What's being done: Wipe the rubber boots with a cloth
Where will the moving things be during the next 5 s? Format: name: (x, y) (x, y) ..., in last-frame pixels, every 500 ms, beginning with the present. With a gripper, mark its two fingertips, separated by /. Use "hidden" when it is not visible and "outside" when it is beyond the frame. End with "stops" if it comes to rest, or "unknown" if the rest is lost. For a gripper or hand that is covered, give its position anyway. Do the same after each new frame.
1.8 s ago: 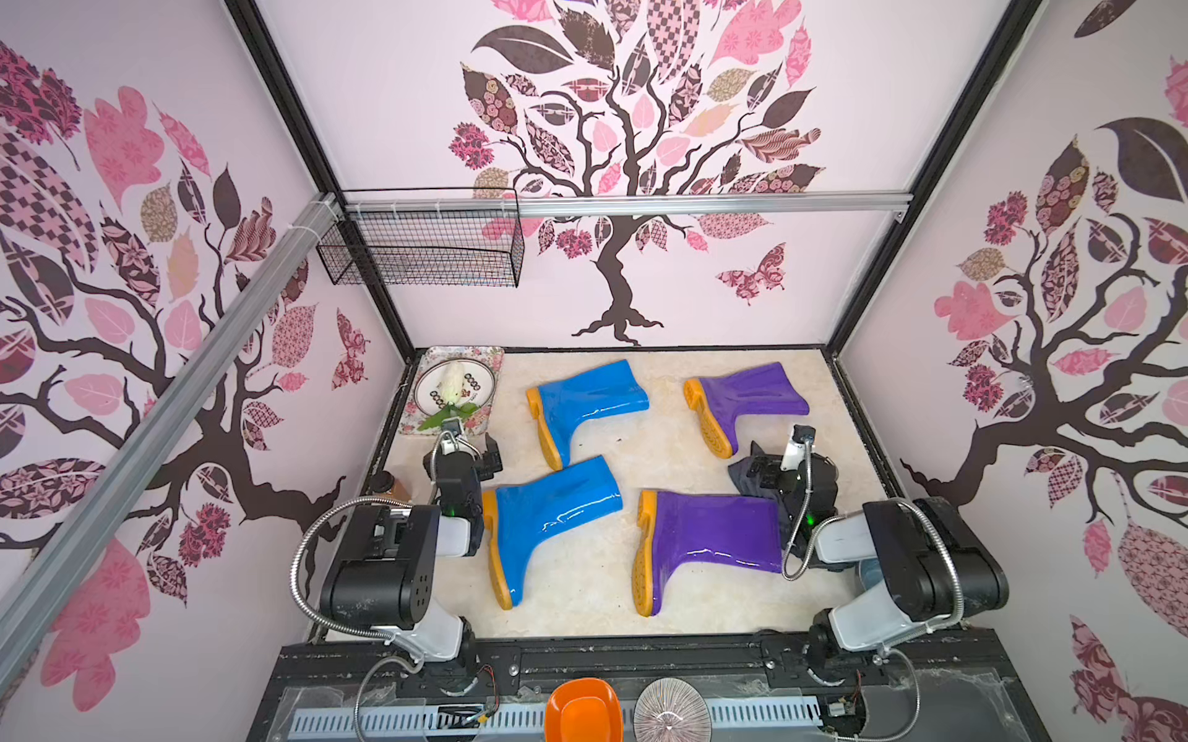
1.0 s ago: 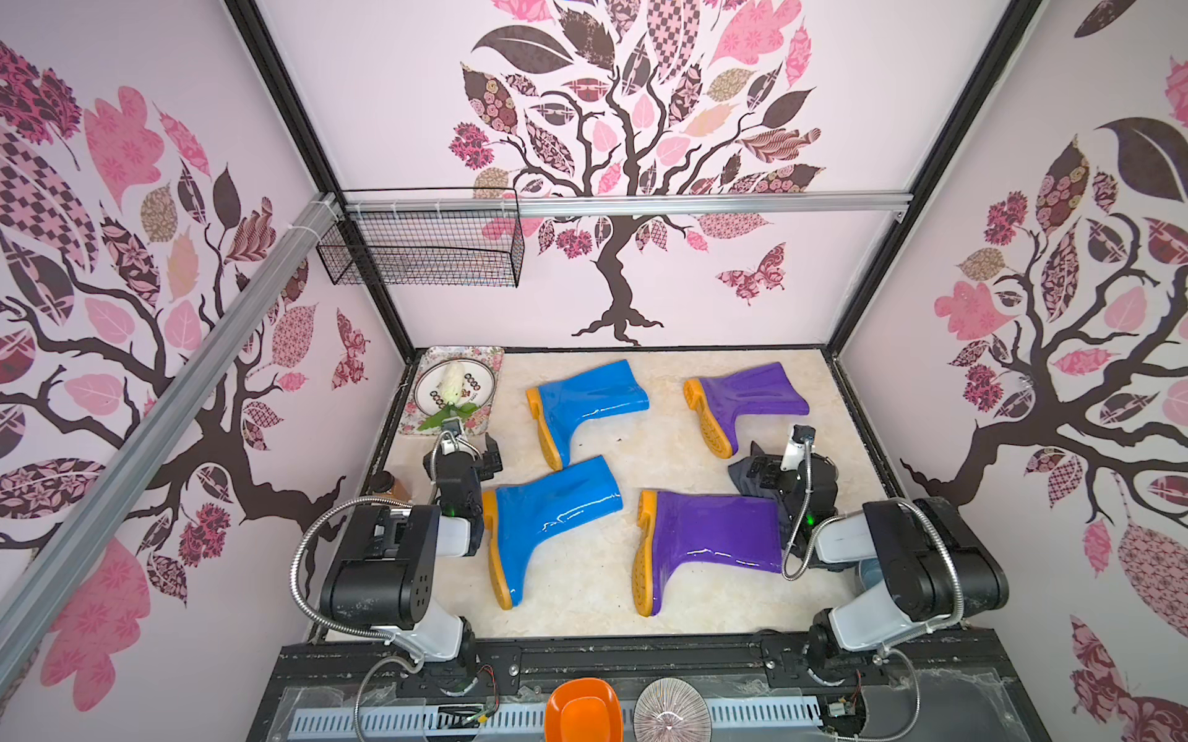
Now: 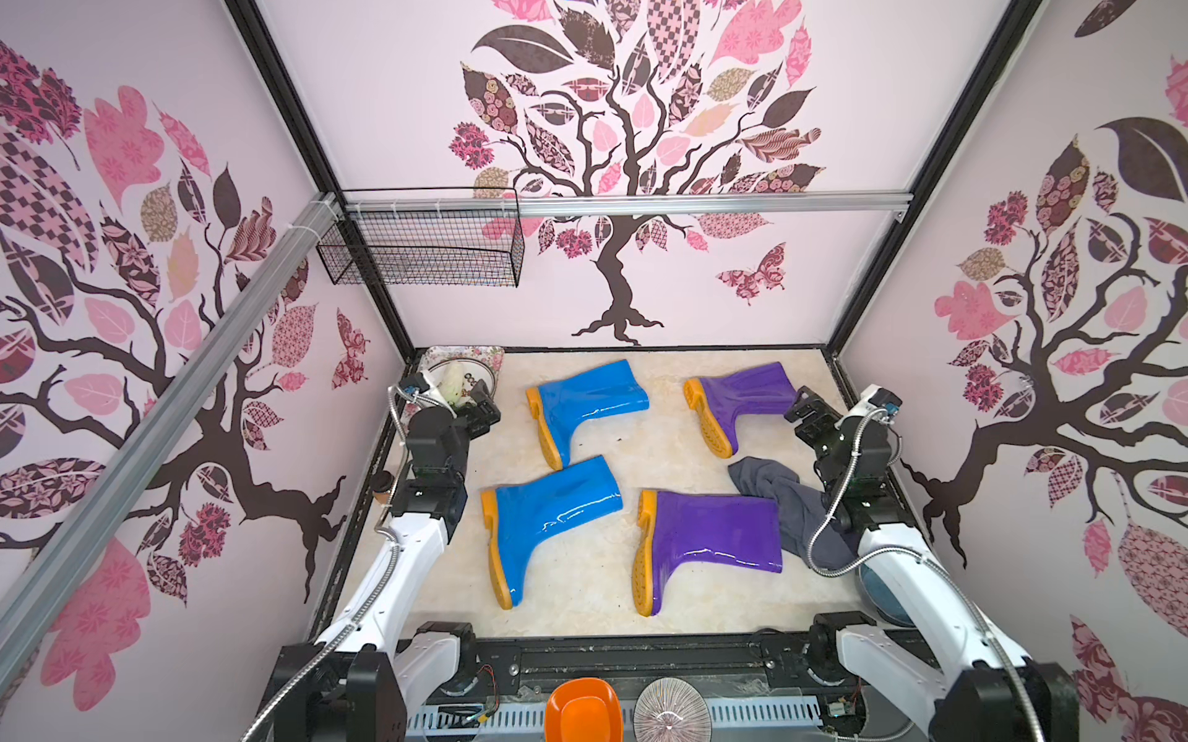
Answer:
purple rubber boot: (698, 536) (698, 536) (698, 536) (698, 536) (698, 536) (698, 547) (697, 558) (695, 554) (694, 554) (696, 561) (696, 567)
gray cloth: (798, 508) (798, 508) (798, 508) (795, 505) (794, 500) (764, 500) (726, 505) (699, 523) (690, 532) (704, 519) (716, 508)
robot's left gripper: (440, 402)/(483, 382) (553, 451)/(598, 448) (595, 521)/(643, 535) (609, 563)/(654, 580) (624, 573)/(660, 586) (629, 571)/(639, 575) (618, 570)/(625, 573) (620, 575)/(626, 577) stops
robot's right gripper: (801, 389)/(835, 416) (781, 460)/(815, 494) (777, 474)/(804, 505) (783, 486)/(794, 498) (789, 482)/(791, 484) (797, 421)/(799, 423) (675, 515)/(677, 516) (675, 520)/(677, 520) (634, 566)/(637, 566) (685, 505)/(687, 506) (665, 505)/(667, 506)

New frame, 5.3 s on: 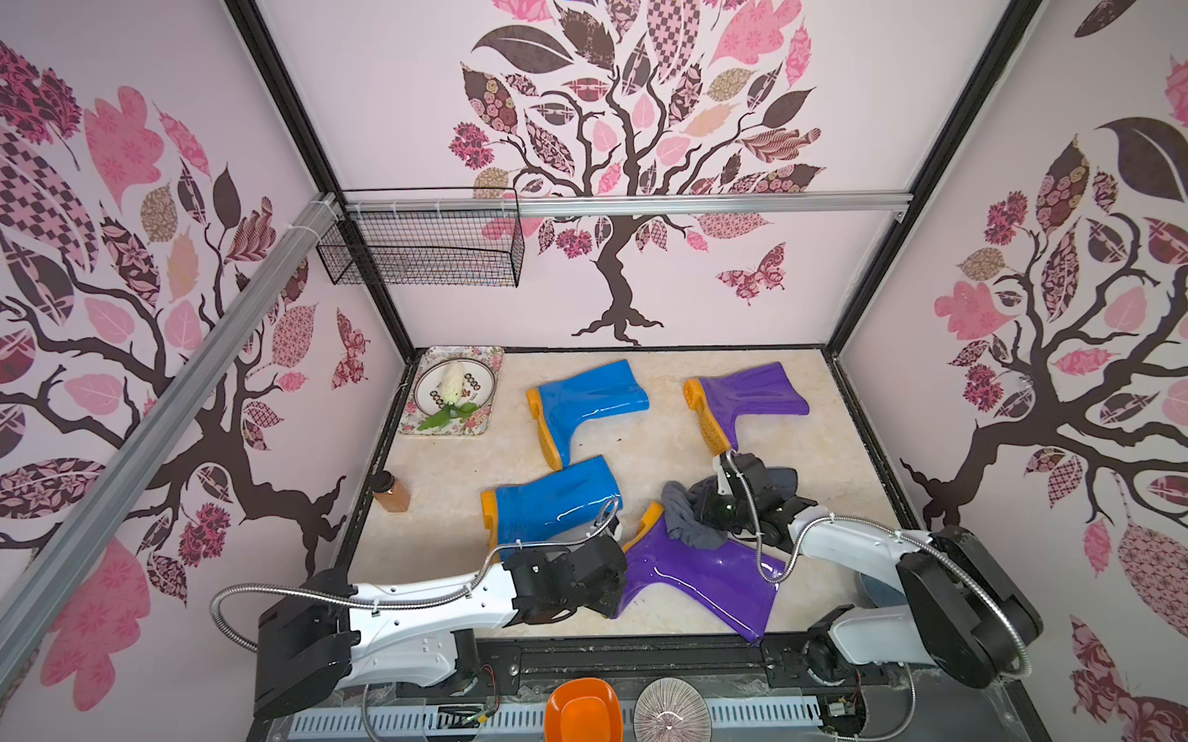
purple rubber boot: (694, 568) (691, 560) (683, 549) stops
gray cloth: (720, 506) (702, 523) (678, 503) (670, 536) (666, 542) (662, 547) (659, 566) (663, 554) (669, 548) (682, 533) (696, 536)
robot's right gripper: (687, 507)/(689, 508) (660, 521)/(663, 521) (680, 472)/(681, 472) (659, 527)/(683, 527) (651, 533)/(653, 533) (644, 535)/(645, 535) (629, 590)/(630, 590) (615, 576)/(616, 575) (649, 515)/(651, 515) (658, 495)/(660, 496) (671, 504)/(672, 504)

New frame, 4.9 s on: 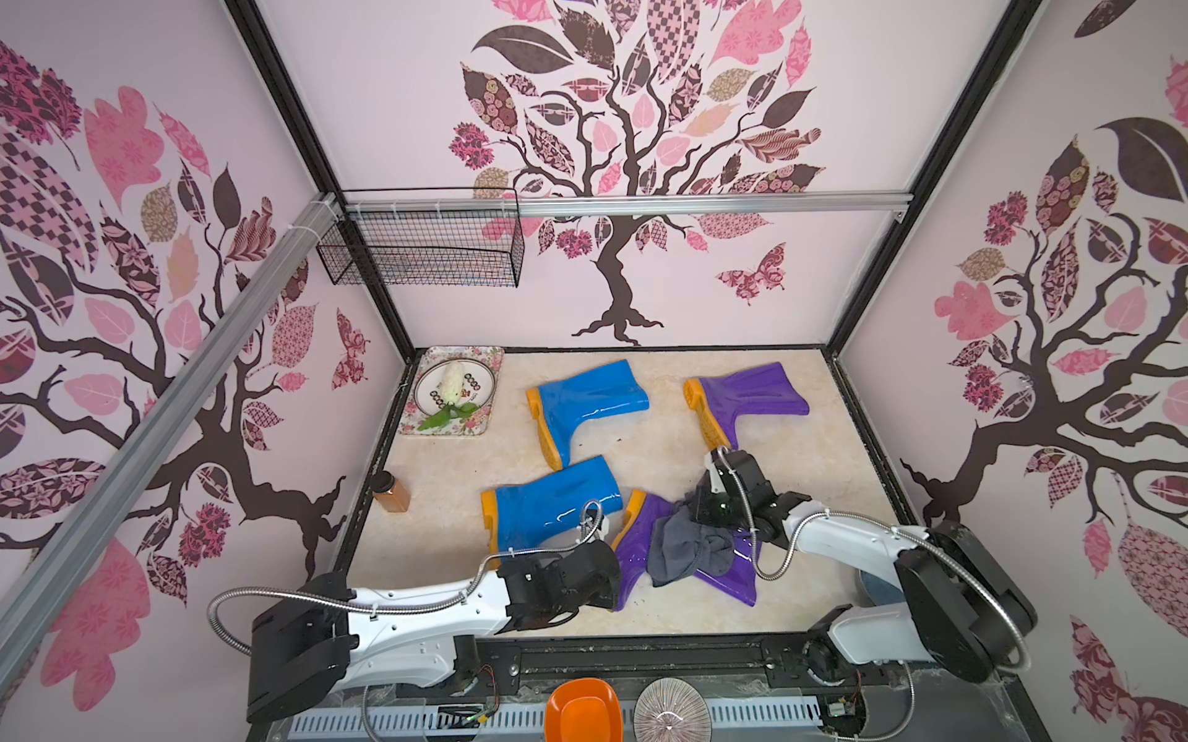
gray cloth: (694, 536) (708, 539) (710, 538) (716, 541) (725, 545) (708, 539) (712, 555) (715, 570) (712, 564) (711, 575) (722, 551)
robot's right gripper: (684, 505)/(686, 506) (676, 506)/(678, 507) (688, 522)/(690, 523) (707, 533)/(709, 534) (705, 526)/(707, 527) (711, 526)/(713, 527) (680, 540)/(681, 541) (634, 573)/(636, 573) (647, 562)/(649, 561) (639, 592)/(641, 591) (717, 519)/(719, 520)

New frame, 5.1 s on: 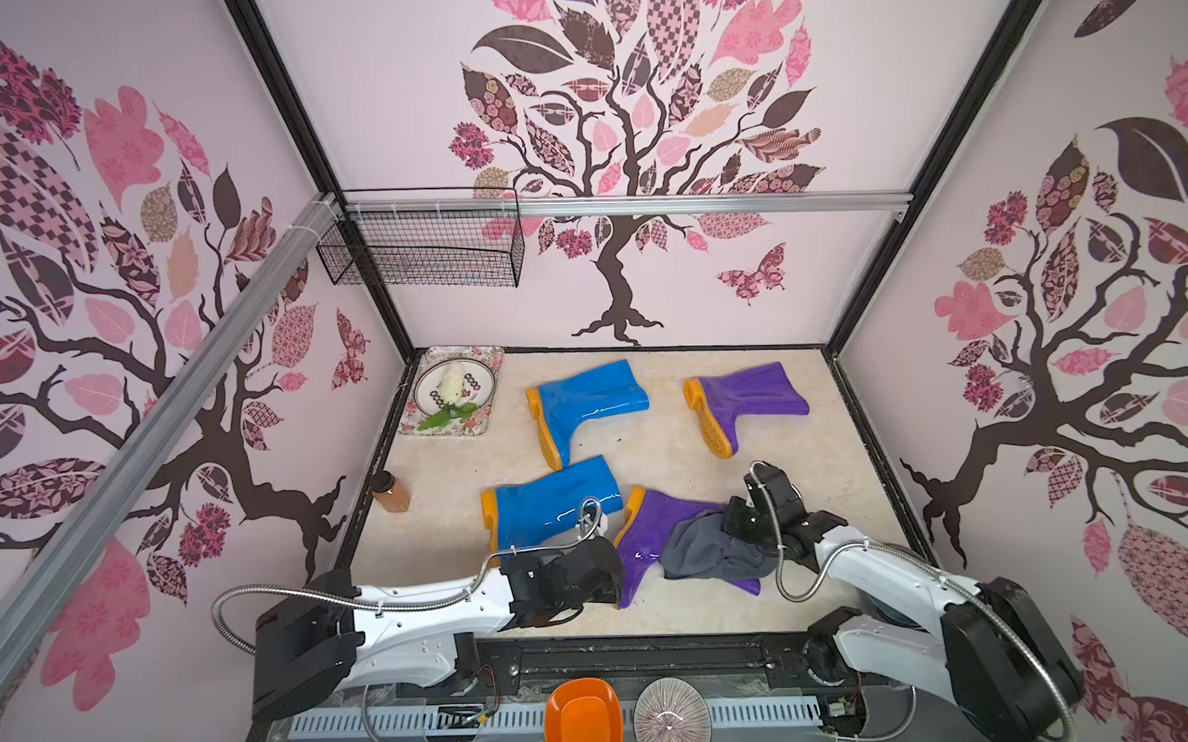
gray cloth: (724, 547) (717, 546) (736, 554) (743, 557) (728, 555) (709, 562) (727, 562) (751, 541) (740, 539) stops
robot's right gripper: (723, 516)/(725, 517) (639, 497)/(641, 498) (730, 523)/(732, 524) (657, 522)/(659, 522) (732, 521)/(734, 523) (633, 553)/(634, 553) (690, 536)/(692, 537) (745, 478)/(747, 479) (688, 496)/(689, 497) (662, 504)/(664, 505) (651, 497)/(652, 497)

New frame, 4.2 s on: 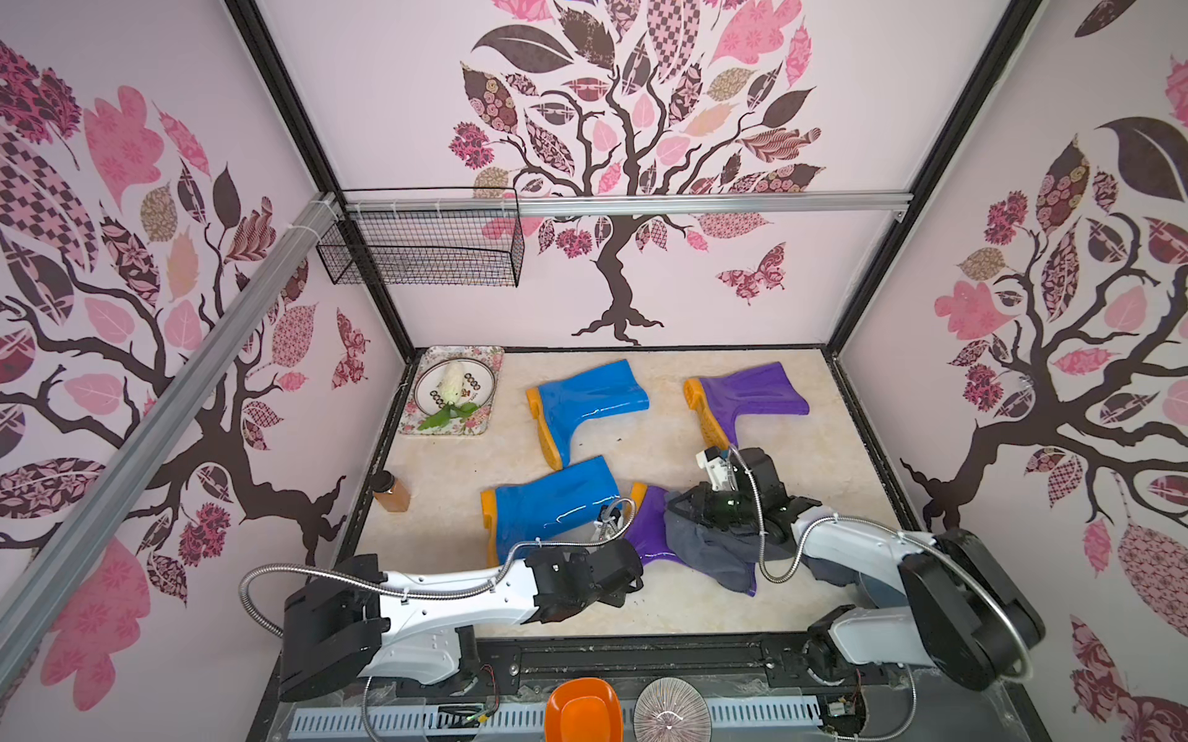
gray cloth: (733, 542) (734, 539) (736, 535) (737, 532) (741, 560) (735, 582) (729, 584) (730, 586) (736, 568) (771, 527) (788, 485)
robot's left gripper: (613, 570)/(619, 572) (621, 575)/(628, 577) (621, 575)/(627, 578) (618, 576)/(624, 578) (616, 580)/(623, 581) (622, 577)/(628, 577) (625, 575)/(631, 575) (621, 578)/(627, 577) (613, 568)/(619, 567) (604, 570)/(611, 571) (642, 553)/(679, 582)
robot's right gripper: (669, 506)/(670, 507) (654, 505)/(656, 505) (658, 483)/(660, 484) (671, 476)/(673, 477) (668, 546)/(669, 546) (636, 596)/(637, 595) (641, 584)/(642, 583) (641, 604)/(642, 603) (723, 536)/(725, 537) (764, 472)/(766, 473) (794, 416)/(796, 417)

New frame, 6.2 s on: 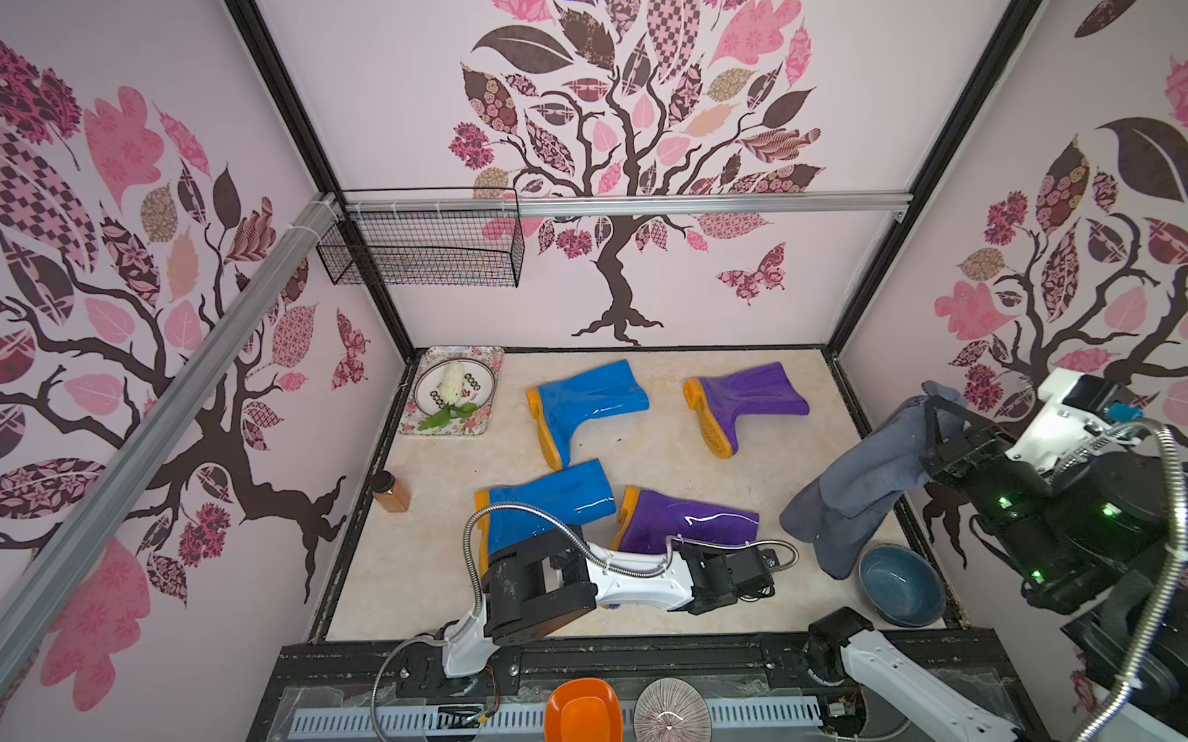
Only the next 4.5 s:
purple rubber boot: (683, 538) (719, 530) (713, 527) (708, 524) (742, 512) (753, 533) (776, 503) (752, 516) (711, 538) (691, 551)
gray cloth: (865, 482) (909, 486) (890, 496) (842, 488) (879, 487) (900, 483) (900, 480) (845, 486) (757, 512) (728, 542)
robot's left gripper: (714, 560)/(715, 565) (740, 516)/(742, 518) (720, 478)/(722, 479) (686, 480)/(688, 480) (735, 479)/(738, 480) (762, 479)/(764, 479) (800, 464)/(802, 464) (750, 457)/(752, 457) (660, 507)/(662, 506) (646, 522)/(648, 522)
robot's right gripper: (931, 399)/(934, 400) (984, 411)/(986, 413) (980, 405)/(983, 407) (895, 414)/(898, 415) (947, 407)/(950, 409) (970, 399)/(973, 401) (984, 396)/(987, 398) (882, 400)/(884, 401) (741, 463)/(743, 463) (727, 514)/(729, 515)

